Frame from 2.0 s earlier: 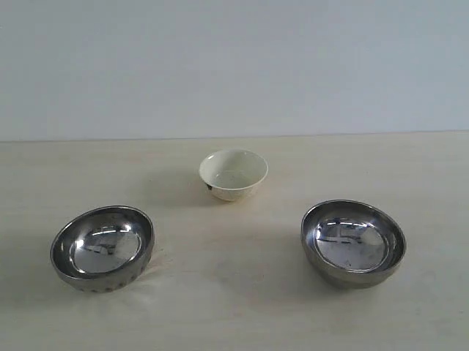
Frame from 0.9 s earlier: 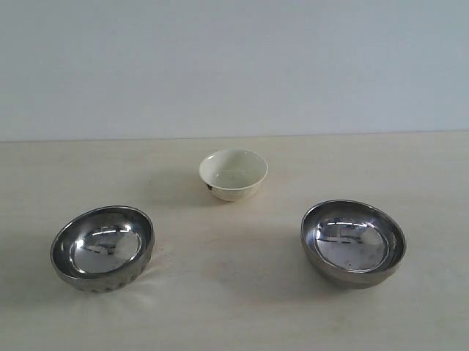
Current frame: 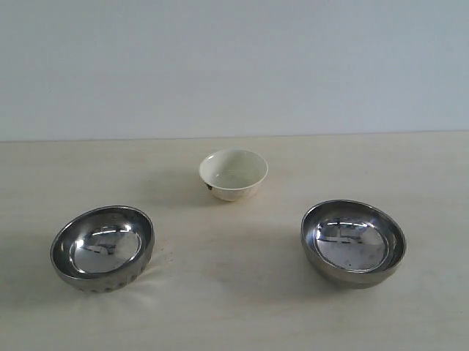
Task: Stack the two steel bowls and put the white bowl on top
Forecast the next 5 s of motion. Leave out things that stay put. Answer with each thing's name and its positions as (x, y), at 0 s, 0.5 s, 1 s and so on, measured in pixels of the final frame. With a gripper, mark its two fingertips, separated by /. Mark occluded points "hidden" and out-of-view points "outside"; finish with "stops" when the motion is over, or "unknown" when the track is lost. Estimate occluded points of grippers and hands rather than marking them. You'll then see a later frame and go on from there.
smooth steel bowl: (353, 243) (353, 243) (353, 243) (339, 240) (326, 236) (294, 236) (234, 242) (229, 248) (229, 251) stops
robot's right gripper: outside outside (397, 177)/(435, 181) (378, 238)/(413, 241) (379, 242)/(385, 243) (305, 226)/(311, 226) (267, 243)/(272, 244) (262, 249)/(267, 250) (262, 253)/(267, 254) (261, 254)/(269, 254) (251, 256)/(278, 257)

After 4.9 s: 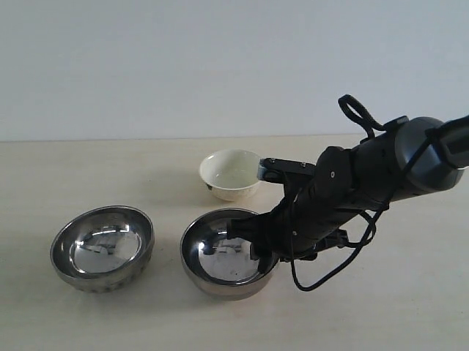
robot's right gripper: (251, 255)/(278, 257) (249, 244)/(276, 245) (252, 239)/(279, 237) (252, 200)/(279, 197) (210, 184)/(237, 169) (99, 248)/(126, 221) (93, 308)/(110, 276) (82, 285)/(97, 253) (86, 305)/(93, 270) (76, 299)/(83, 264) (85, 306)/(91, 277)

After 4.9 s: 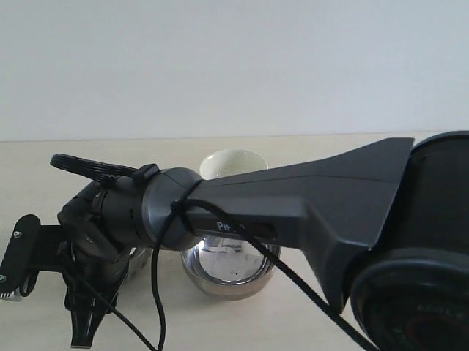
dimpled steel bowl: (103, 249) (109, 246) (114, 227) (128, 201) (165, 188) (215, 184) (222, 214) (224, 230) (227, 233) (228, 233) (234, 233)
robot's right gripper: (86, 310)/(93, 277) (91, 292)/(91, 292) (97, 283)/(97, 282) (92, 237)/(92, 236) (116, 237)/(116, 236) (181, 221)/(181, 220) (192, 250)/(192, 249) (196, 271)/(196, 271) (197, 268)/(198, 267) (198, 268)/(198, 268) (204, 265)/(204, 265)

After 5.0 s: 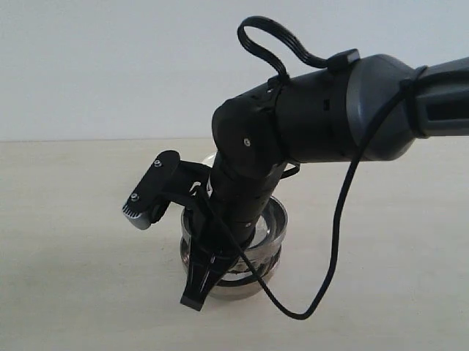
smooth steel bowl: (230, 254) (234, 257) (234, 257) (234, 258) (233, 262) (233, 262) (233, 263) (233, 264) (235, 266) stops
dimpled steel bowl: (234, 233) (238, 246) (235, 247) (233, 249) (234, 256) (234, 256) (234, 257) (233, 257) (234, 257) stops
robot's right gripper: (204, 265)/(204, 265) (209, 278)/(209, 277) (199, 276)/(200, 275) (200, 277)/(200, 277) (195, 291)/(208, 266) (201, 271)/(214, 245) (210, 274)/(211, 272) (210, 273)/(210, 273) (212, 294)/(212, 294) (207, 277)/(208, 277) (220, 244)/(236, 222)

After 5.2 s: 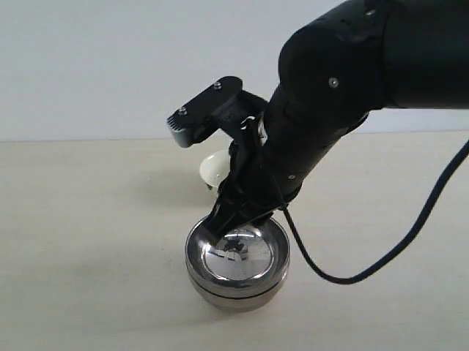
robot's right gripper: (231, 222)/(248, 203) (254, 188)/(276, 176) (268, 144)/(291, 139) (245, 128)/(267, 125) (250, 145)/(269, 142) (247, 165)/(264, 162) (250, 178)/(266, 175) (246, 158)/(269, 154) (263, 160)/(286, 156) (257, 169)/(279, 166) (263, 174)/(266, 174)

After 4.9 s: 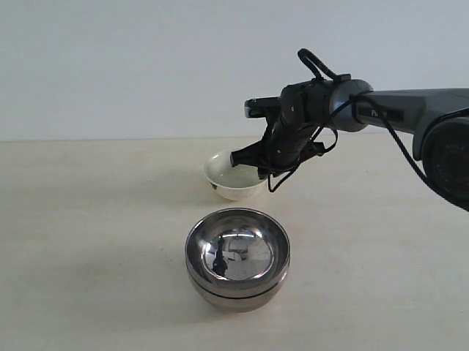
white bowl: (237, 174) (230, 177) (229, 162) (232, 161) (234, 182) (236, 203) (239, 224) (237, 238) (238, 245) (242, 252) (242, 253)
robot's right gripper: (260, 176)/(271, 174) (257, 175)/(257, 175) (256, 155)/(256, 155) (261, 155)/(261, 155) (290, 165)/(290, 165) (276, 194)/(276, 194) (273, 213)/(273, 213) (270, 225)/(270, 225) (271, 234)/(271, 234) (257, 237)/(283, 237) (255, 233)/(282, 232)

